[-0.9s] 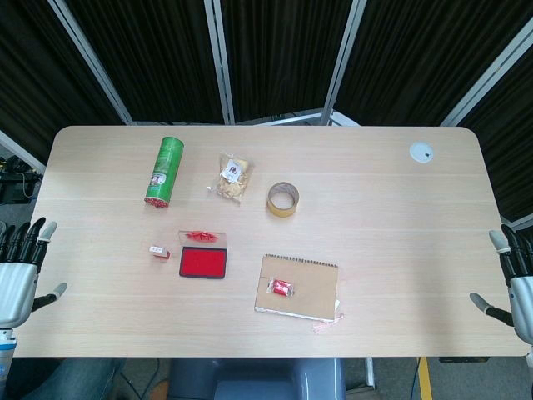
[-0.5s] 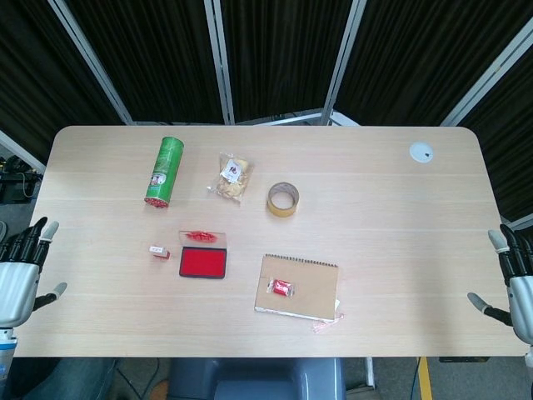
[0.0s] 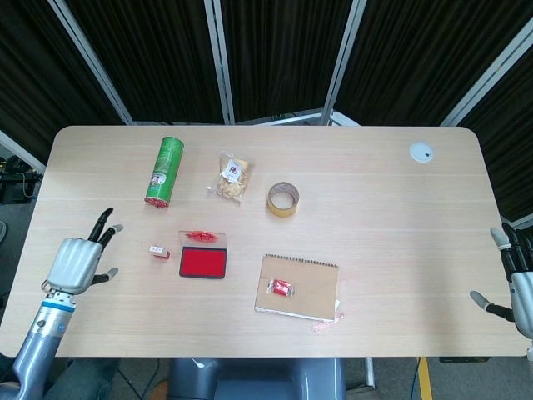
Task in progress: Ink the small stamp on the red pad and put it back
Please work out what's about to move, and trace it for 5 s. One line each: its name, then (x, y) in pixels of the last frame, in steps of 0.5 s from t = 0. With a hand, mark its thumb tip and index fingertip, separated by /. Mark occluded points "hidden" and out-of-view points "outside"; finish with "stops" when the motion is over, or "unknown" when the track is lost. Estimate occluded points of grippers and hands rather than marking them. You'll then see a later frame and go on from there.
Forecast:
small white and red stamp: (159, 252) (159, 252) (159, 252) (159, 252) (160, 252) (161, 252) (164, 250) (180, 252) (193, 257) (195, 260) (196, 261)
left hand: (117, 269)/(122, 227) (141, 263)/(146, 234) (152, 255)/(156, 236) (154, 256)/(158, 240) (157, 254)/(161, 242) (159, 253)/(162, 244) (162, 252)/(164, 243) (178, 256)/(180, 246) (191, 261)/(194, 251) (195, 263)/(198, 253) (196, 263)/(197, 254)

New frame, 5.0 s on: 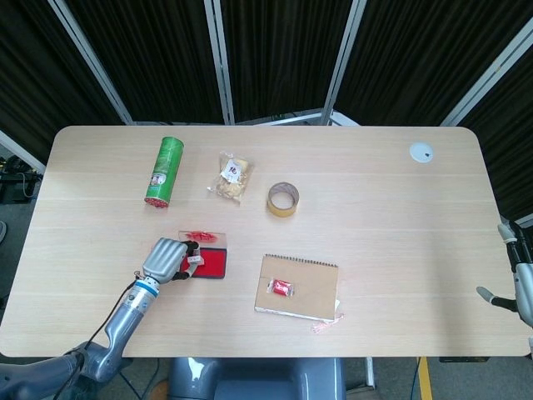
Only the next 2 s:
small white and red stamp: (196, 261) (182, 246) (151, 245) (154, 249) (155, 251)
left hand: (196, 263)/(197, 254) (181, 250)/(183, 239) (150, 249)/(152, 238) (152, 252)/(153, 242) (153, 259)/(157, 241)

